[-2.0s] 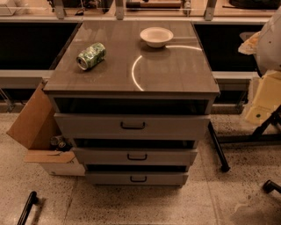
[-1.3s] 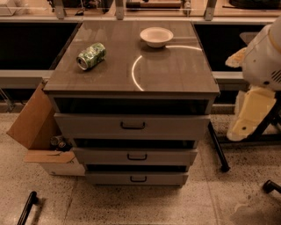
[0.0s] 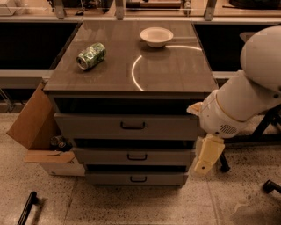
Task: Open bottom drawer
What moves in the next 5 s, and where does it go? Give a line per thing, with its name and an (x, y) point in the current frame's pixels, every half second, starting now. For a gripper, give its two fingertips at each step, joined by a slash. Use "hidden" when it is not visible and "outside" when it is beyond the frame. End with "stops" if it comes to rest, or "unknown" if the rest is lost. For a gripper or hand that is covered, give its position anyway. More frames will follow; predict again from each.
robot gripper with yellow fingers: (187, 110)/(196, 175) (171, 131)/(181, 194) (155, 152)/(167, 210) (155, 155)/(166, 212) (151, 163)/(162, 215) (148, 170)/(158, 221) (147, 174)/(155, 223) (153, 176)/(160, 223) (157, 178)/(163, 223) (162, 180)/(167, 222) (163, 179)/(168, 220)

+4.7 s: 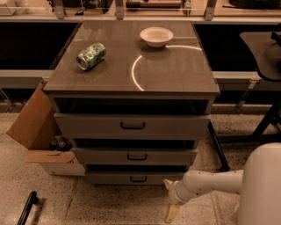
gray drawer with black handle: (137, 175) (137, 175) (137, 175) (137, 175) (137, 175) (137, 175) (137, 175) (136, 177) (136, 185) (136, 194) (136, 196)
robot gripper with yellow fingers: (164, 180)/(168, 221) (162, 179)/(169, 219) (161, 176)/(168, 215) (159, 172)/(167, 209) (159, 170)/(165, 205) (159, 168)/(163, 203) (158, 169)/(161, 201) (158, 174)/(159, 198) (160, 187)/(161, 200) (164, 200)/(164, 206) (164, 204)/(165, 208)

